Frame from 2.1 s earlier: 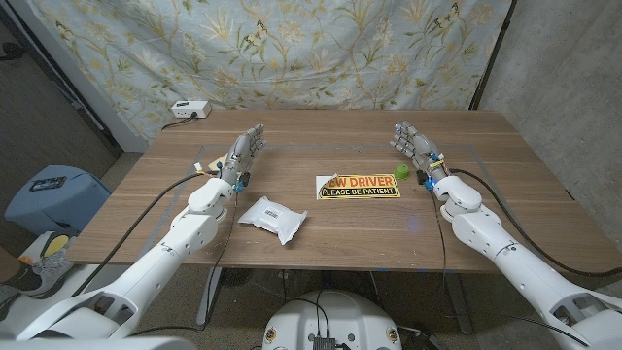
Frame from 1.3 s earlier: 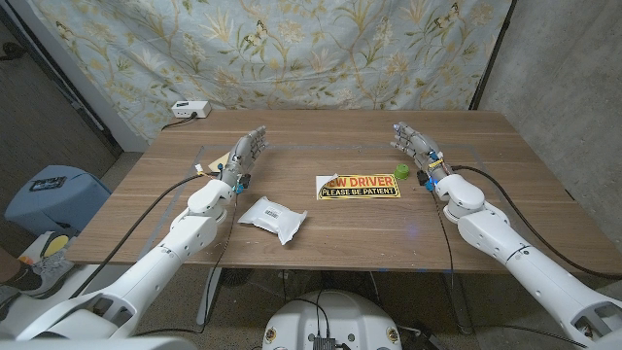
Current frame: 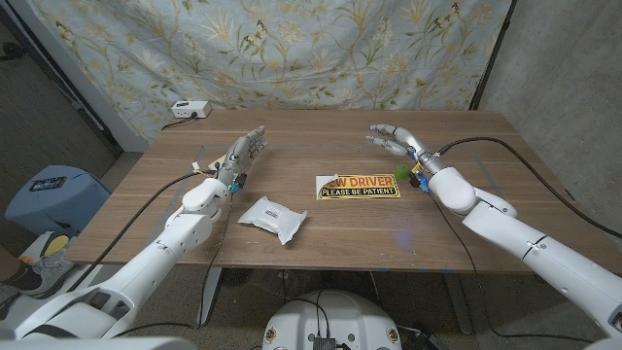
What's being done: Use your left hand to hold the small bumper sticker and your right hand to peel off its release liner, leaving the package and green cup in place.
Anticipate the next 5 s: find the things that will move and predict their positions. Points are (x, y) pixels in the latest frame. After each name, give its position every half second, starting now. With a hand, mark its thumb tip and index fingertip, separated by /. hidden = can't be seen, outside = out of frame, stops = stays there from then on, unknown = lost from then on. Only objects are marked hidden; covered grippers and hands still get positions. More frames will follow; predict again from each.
left robot hand: (257, 133)/(263, 126) (257, 135)/(264, 129) (257, 136)/(264, 131) (257, 138)/(264, 132) (257, 139)/(265, 133) (258, 140)/(266, 135) (259, 140)/(267, 135) (259, 141)/(267, 136) (261, 141)/(269, 136) (264, 141)/(272, 136) (268, 141)/(276, 136)
right robot hand: (367, 138)/(370, 127) (359, 148)/(363, 130) (354, 160)/(354, 138) (350, 168)/(348, 147) (345, 172)/(343, 153) (340, 176)/(339, 160) (337, 179)/(335, 165) (335, 180)/(333, 169) stops

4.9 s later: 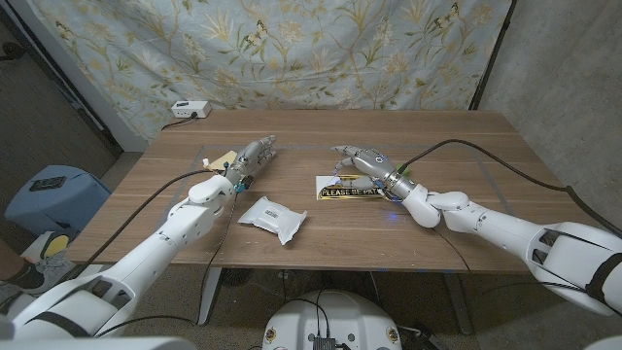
left robot hand: (267, 141)/(275, 136) (271, 141)/(280, 136) (272, 142)/(281, 137) (273, 142)/(282, 138) (274, 142)/(283, 138) (275, 142)/(284, 137) (277, 143)/(286, 138) stops

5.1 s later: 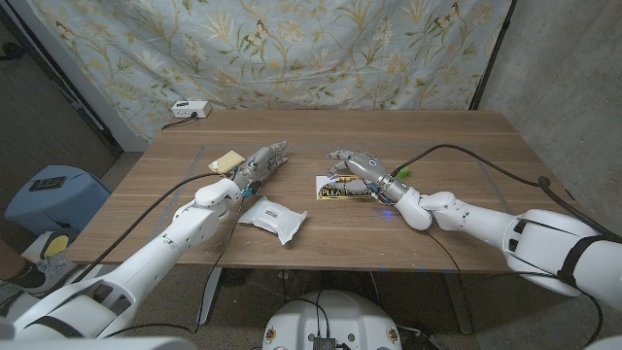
left robot hand: (278, 147)/(287, 142) (280, 148)/(288, 143) (281, 148)/(290, 143) (283, 148)/(292, 144) (285, 147)/(293, 145) (286, 146)/(294, 146) (288, 144)/(296, 146) (294, 140)/(301, 144) (295, 140)/(304, 145) (298, 143)/(306, 148) (302, 144)/(310, 149)
right robot hand: (330, 184)/(328, 176) (331, 183)/(329, 178) (332, 181)/(330, 178) (332, 179)/(330, 175) (332, 176)/(330, 172) (332, 173)/(330, 169) (332, 170)/(330, 166) (331, 168)/(329, 164) stops

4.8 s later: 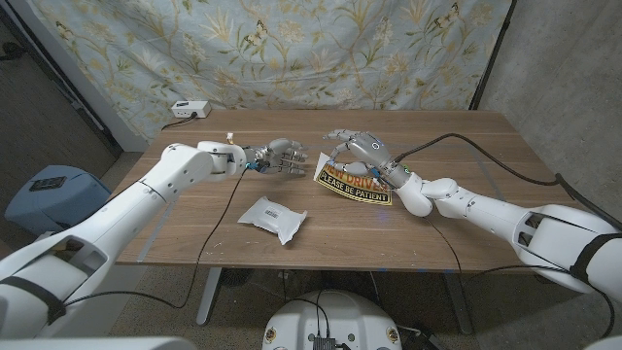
left robot hand: (300, 144)/(308, 149) (305, 145)/(314, 149) (310, 146)/(319, 151) (314, 147)/(322, 154) (315, 150)/(322, 156) stops

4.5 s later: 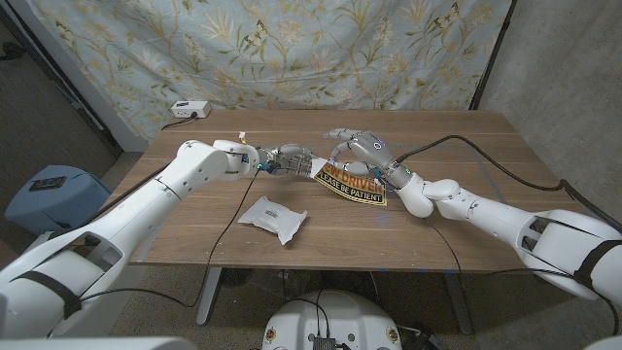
left robot hand: (311, 152)/(319, 158) (311, 151)/(318, 158) (310, 150)/(317, 157) (310, 149)/(317, 155) (309, 146)/(316, 151) (308, 143)/(315, 147) (309, 140)/(316, 143) (313, 140)/(321, 147) (317, 145)/(325, 153) (317, 149)/(322, 157) (317, 153)/(319, 160)

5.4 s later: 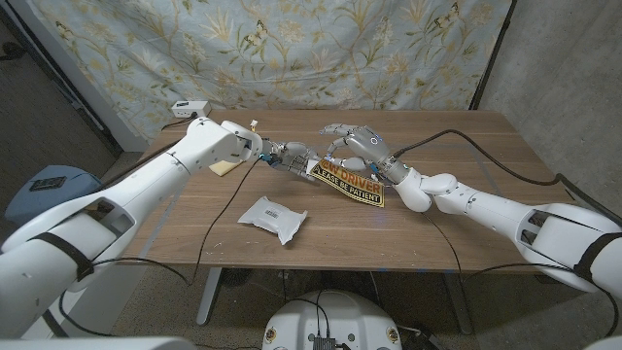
yellow and black bumper sticker: (346, 183) (345, 183) (345, 181) (345, 178) (346, 176) (346, 175) (347, 172) (347, 170) stops
right robot hand: (329, 158)/(328, 156) (330, 159)/(328, 156) (332, 159)/(330, 155) (334, 158)/(332, 154) (336, 157)/(334, 153) (338, 155)/(336, 151) (340, 154)/(338, 150) (342, 153)/(341, 149) (345, 152)/(344, 147) (348, 150)/(347, 146) (351, 149)/(350, 145)

